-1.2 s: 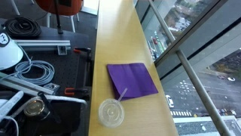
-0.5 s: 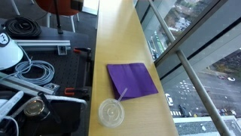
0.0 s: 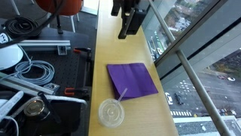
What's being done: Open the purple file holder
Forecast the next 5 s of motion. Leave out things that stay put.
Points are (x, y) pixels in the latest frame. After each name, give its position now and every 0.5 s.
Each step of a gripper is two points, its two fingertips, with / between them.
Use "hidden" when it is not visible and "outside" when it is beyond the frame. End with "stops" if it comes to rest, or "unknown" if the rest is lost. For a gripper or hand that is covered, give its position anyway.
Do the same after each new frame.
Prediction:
purple file holder: (131, 81) (131, 81) (131, 81) (131, 81) (131, 81) (131, 81) (131, 81) (132, 82) (132, 84) (140, 90) (148, 94)
gripper: (121, 39)/(114, 18) (146, 67)/(140, 47) (152, 94)/(148, 75) (143, 104)/(142, 85) (131, 105)/(132, 87) (128, 101)/(128, 83) (125, 100)/(126, 84) (124, 96)/(124, 88) (128, 95)/(128, 94) (151, 83)/(151, 82) (157, 72)/(156, 71)

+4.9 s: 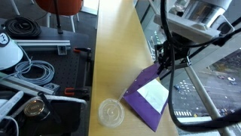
purple file holder: (148, 95) (147, 90) (142, 79) (134, 72) (132, 72) (129, 74) (128, 77) (129, 77) (127, 77) stops
gripper: (159, 74)/(158, 74) (145, 63)/(145, 63) (130, 50)/(130, 50) (117, 50)/(117, 50) (111, 49)/(110, 49) (104, 46)/(103, 46) (103, 48)/(103, 48) (108, 45)/(106, 44) (112, 43)/(106, 39) (120, 43)/(112, 32) (126, 34)/(118, 17)

